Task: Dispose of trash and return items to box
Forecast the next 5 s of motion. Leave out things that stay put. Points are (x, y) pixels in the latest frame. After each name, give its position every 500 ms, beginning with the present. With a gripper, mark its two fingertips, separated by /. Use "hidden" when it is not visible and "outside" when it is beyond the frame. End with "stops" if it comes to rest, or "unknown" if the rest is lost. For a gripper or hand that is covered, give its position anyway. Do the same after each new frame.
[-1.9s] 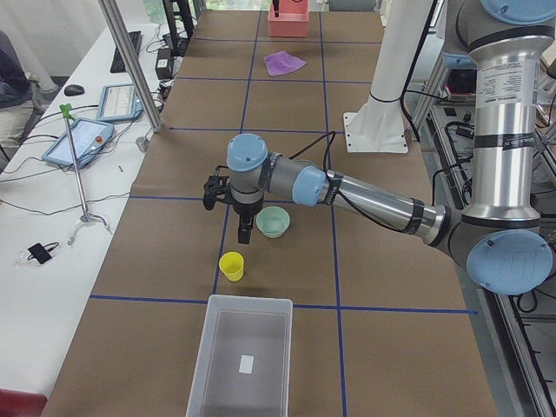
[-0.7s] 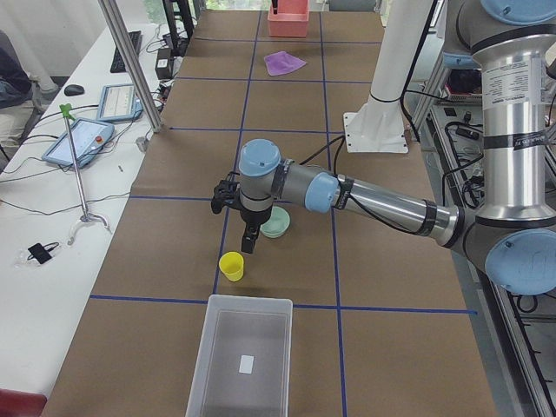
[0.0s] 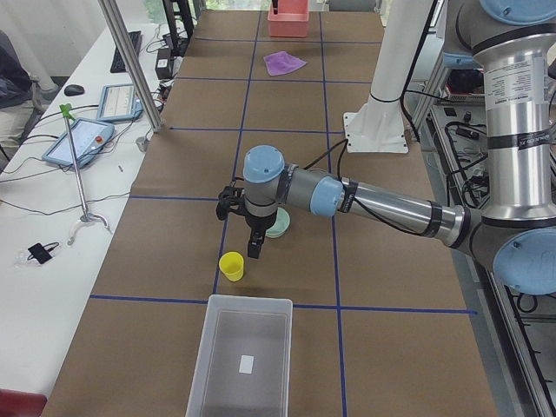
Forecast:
yellow cup: (231, 266) (231, 266) (231, 266) (231, 266) (231, 266) (231, 263) (232, 259) (233, 255) (229, 276) (225, 301) hidden
robot's left gripper: (254, 256)/(262, 230) (255, 255)/(263, 229) (237, 263)/(246, 236) (213, 278)/(221, 252) (218, 284)/(225, 259) (222, 283)/(227, 263) (226, 282)/(229, 267) (227, 266)/(227, 265) (219, 265)/(219, 265) (211, 306)/(212, 305) (222, 331)/(223, 330)

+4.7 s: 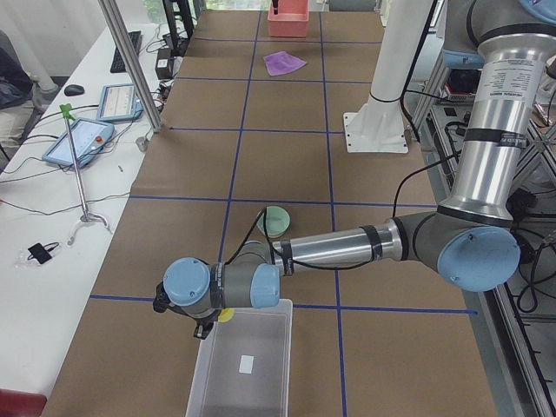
yellow cup: (223, 309) hidden hidden hidden hidden hidden hidden (234, 331) stops
robot's left gripper: (214, 318)/(214, 317) (224, 334)/(224, 333) (227, 339)/(227, 338) (230, 340)/(231, 339) (229, 342)/(231, 334) (217, 332)/(226, 301) (223, 282)/(228, 254) (246, 251)/(248, 227) (262, 246)/(265, 225) (266, 239)/(266, 233) (265, 225)/(266, 225)

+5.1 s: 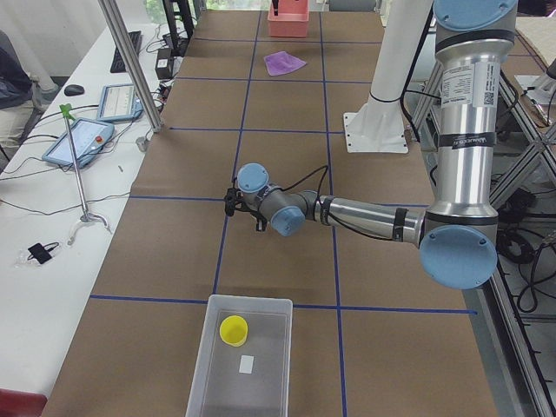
pale green bowl: hidden hidden (236, 303) (238, 341) (243, 370) (244, 378) (245, 386) stops
robot's left gripper: (263, 224)/(264, 224) (244, 254)/(244, 254) (225, 325)/(225, 324) (224, 377)/(225, 376) (239, 402)/(239, 401) (220, 401)/(226, 386) (194, 338)/(203, 306) (227, 266)/(230, 240) (232, 258)/(234, 232) (233, 259)/(236, 233) (238, 261)/(241, 235)
robot's right gripper: (276, 20)/(275, 14) (276, 20)/(275, 14) (276, 20)/(275, 14) (276, 20)/(275, 14) (276, 20)/(275, 14) (276, 21)/(275, 15) (275, 26)/(275, 19) (274, 41)/(275, 34) (275, 58)/(276, 51) (276, 61)/(276, 60) (275, 57)/(275, 57)

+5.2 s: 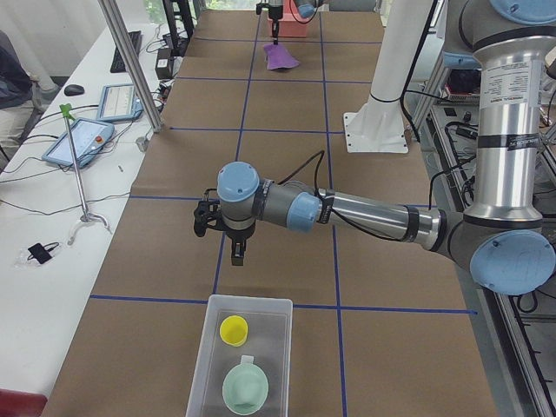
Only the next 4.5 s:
purple cloth: (280, 57) (283, 35) (286, 13) (288, 6) (290, 13) (291, 18) stops
robot's left gripper: (238, 262)/(241, 236) (240, 265)/(243, 239) (240, 266)/(243, 240) (240, 265)/(243, 239) (240, 252)/(243, 226) (241, 249)/(247, 223) (244, 255)/(252, 229) (249, 262)/(257, 235) stops
robot's right gripper: (275, 48)/(275, 48) (276, 16)/(276, 16) outside outside outside (279, 8)/(279, 1) (279, 17)/(279, 10) stops

